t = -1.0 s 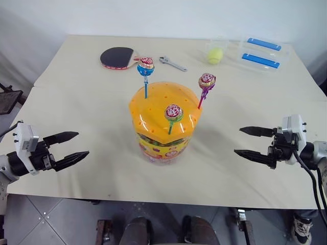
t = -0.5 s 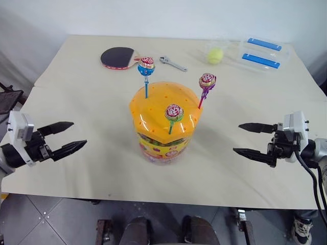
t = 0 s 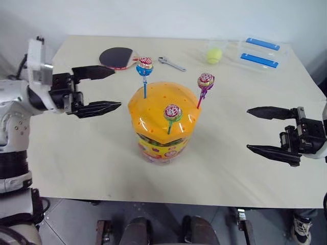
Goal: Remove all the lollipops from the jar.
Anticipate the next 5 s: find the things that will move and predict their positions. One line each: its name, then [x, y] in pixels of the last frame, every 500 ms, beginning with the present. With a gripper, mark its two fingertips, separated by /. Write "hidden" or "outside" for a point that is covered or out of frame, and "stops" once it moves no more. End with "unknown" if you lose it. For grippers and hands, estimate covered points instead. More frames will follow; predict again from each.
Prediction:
blue lollipop: [146, 76] [146, 76] [149, 51] [116, 50] [62, 111] [58, 128] [55, 142] [49, 147] stops
purple lollipop: [207, 89] [207, 89] [207, 89] [207, 89] [207, 89] [207, 89] [207, 89] [207, 89] [207, 89] [207, 89] [228, 48]
green lollipop: [174, 118] [174, 118] [175, 117] [174, 117] [176, 117] [179, 116] [181, 116] [177, 116] [177, 116] [177, 116] [183, 113]
left gripper: [115, 72]/[121, 104] [153, 77]/[148, 106] [154, 52]/[154, 59] [120, 47]/[121, 51] [69, 98]/[73, 101] [80, 85]/[90, 94] [101, 67]/[114, 83] [126, 67]/[122, 104] [91, 91]/[89, 124] [65, 104]/[67, 136] [61, 101]/[63, 133]
right gripper: [247, 111]/[247, 146] [249, 111]/[246, 148] [255, 108]/[250, 145] [254, 104]/[249, 141] [248, 102]/[243, 137] [243, 101]/[240, 136] [244, 100]/[241, 134] [249, 86]/[243, 125] [206, 82]/[199, 118] [192, 86]/[191, 100] [211, 49]/[209, 54]

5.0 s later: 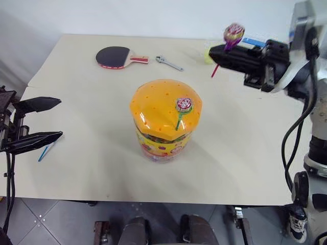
purple lollipop: [228, 48] [249, 112] [248, 133] [248, 141] stops
green lollipop: [183, 113] [183, 113] [183, 113] [183, 113] [183, 113] [183, 113] [183, 105] [261, 37] [273, 84] [282, 110] [285, 120]
left gripper: [61, 101]/[63, 133] [64, 101]/[65, 131] [70, 95]/[71, 130] [76, 91]/[76, 126] [80, 86]/[79, 121] [81, 84]/[81, 118] [80, 88]/[81, 121] [79, 94]/[80, 127] [76, 98]/[81, 126] [75, 101]/[84, 125] [76, 104]/[86, 125]
right gripper: [211, 49]/[209, 54] [243, 112]/[242, 114] [244, 131]/[241, 133] [234, 129]/[231, 141] [206, 107]/[207, 138] [171, 112]/[178, 150] [169, 107]/[169, 112] [247, 39]/[245, 42] [272, 86]/[264, 90] [288, 112]/[273, 120] [288, 115]/[272, 126]

